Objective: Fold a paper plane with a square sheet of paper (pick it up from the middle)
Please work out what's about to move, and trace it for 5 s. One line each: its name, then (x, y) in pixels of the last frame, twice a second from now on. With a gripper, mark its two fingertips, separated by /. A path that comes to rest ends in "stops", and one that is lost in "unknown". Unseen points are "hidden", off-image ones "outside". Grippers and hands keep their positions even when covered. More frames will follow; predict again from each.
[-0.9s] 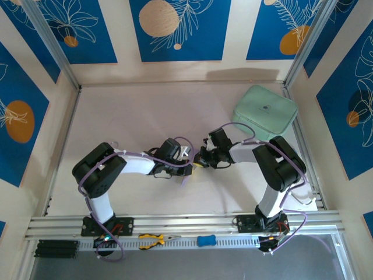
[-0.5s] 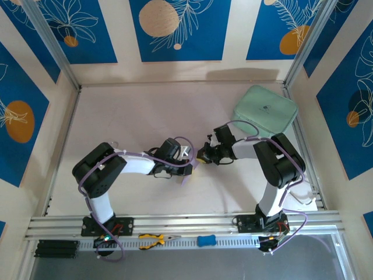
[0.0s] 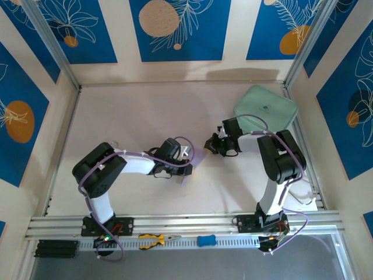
purple paper plane: (194, 163) (192, 163) (191, 163) (191, 163) (191, 163) (189, 163) (186, 162) (182, 161) stops
robot's left gripper: (192, 172)/(192, 172) (190, 173)/(190, 173) (178, 166)/(182, 166) (178, 174)/(182, 173) (180, 174)/(183, 173) (183, 174)/(186, 173) (188, 172)/(188, 172) (178, 167)/(178, 167) (177, 170)/(178, 170) stops
robot's right gripper: (206, 147)/(206, 148) (203, 148)/(204, 149) (196, 166)/(199, 168) (195, 169)/(198, 171) (194, 171)/(196, 172) (193, 171)/(195, 172) (193, 170)/(195, 171) (194, 166)/(199, 170) (184, 161)/(189, 164) (188, 166)/(189, 167) (188, 167)/(189, 167)

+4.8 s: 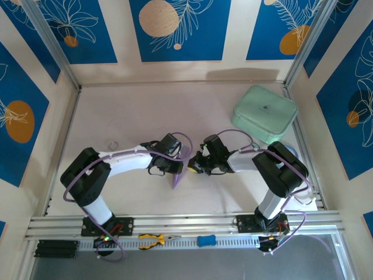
purple paper plane: (182, 163) (182, 163) (182, 163) (179, 160) (176, 158) (177, 156) (180, 153) (178, 153) stops
robot's left gripper: (175, 169)/(180, 170) (176, 172)/(180, 173) (177, 172)/(180, 173) (174, 169)/(174, 169) (172, 167)/(174, 167) (171, 165)/(177, 166) (172, 162)/(180, 162) (172, 157)/(180, 157) (167, 148)/(176, 148) (126, 143)/(147, 141) (102, 147)/(123, 146)
robot's right gripper: (188, 167)/(189, 167) (188, 167)/(189, 167) (188, 166)/(189, 167) (196, 162)/(200, 165) (204, 164)/(208, 168) (205, 165)/(209, 169) (213, 162)/(217, 166) (216, 162)/(221, 167) (218, 155)/(224, 159) (226, 139)/(244, 138) (229, 138)/(247, 134)

